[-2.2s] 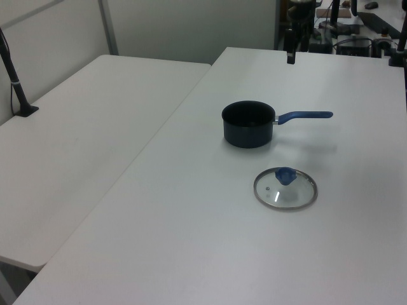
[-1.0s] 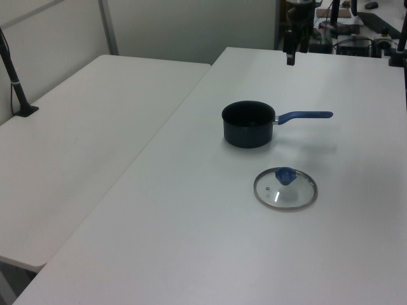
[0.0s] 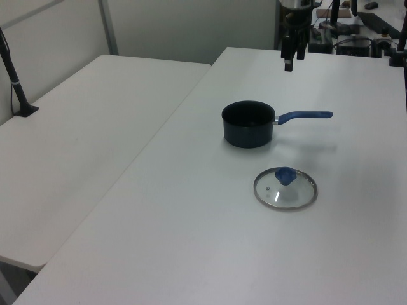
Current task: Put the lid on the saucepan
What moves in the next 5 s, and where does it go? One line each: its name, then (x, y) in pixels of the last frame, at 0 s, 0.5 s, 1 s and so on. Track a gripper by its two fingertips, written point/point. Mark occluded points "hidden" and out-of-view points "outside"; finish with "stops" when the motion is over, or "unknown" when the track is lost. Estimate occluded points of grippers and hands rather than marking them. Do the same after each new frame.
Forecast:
glass lid with blue knob: (286, 187) (286, 187) (286, 187) (286, 187) (286, 187) (286, 188) (286, 183) (285, 167) (274, 127) (270, 106) (265, 103)
gripper: (300, 61)/(289, 71) (293, 71)/(284, 83) (292, 100)/(288, 115) (287, 142)/(283, 160) (285, 163)/(282, 182) (284, 171)/(282, 190) (284, 174)/(282, 188) (285, 157)/(283, 171) (275, 111)/(269, 121) (274, 92)/(265, 101) (272, 91)/(261, 98)

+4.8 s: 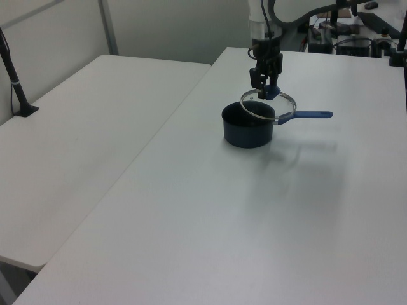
glass lid with blue knob: (268, 104) (261, 103) (256, 104) (253, 108) (252, 109) (248, 110) (247, 111) (247, 113) (247, 114) (248, 116) (250, 117)
gripper: (273, 91)/(263, 99) (269, 92)/(256, 99) (263, 91)/(248, 97) (261, 96)/(246, 102) (259, 97)/(244, 102) (255, 99)/(240, 103) (254, 101)/(239, 105) (253, 102)/(238, 107) (252, 103)/(237, 109) (254, 105)/(240, 112) (255, 106)/(241, 113)

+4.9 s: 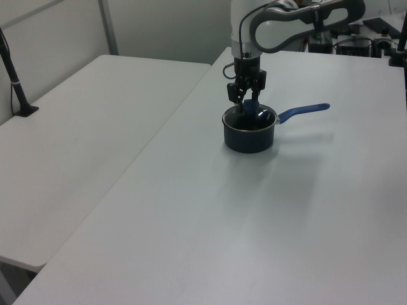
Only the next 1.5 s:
gripper: (254, 105)/(241, 112) (261, 108)/(241, 119) (274, 92)/(256, 104) (286, 78)/(273, 91)

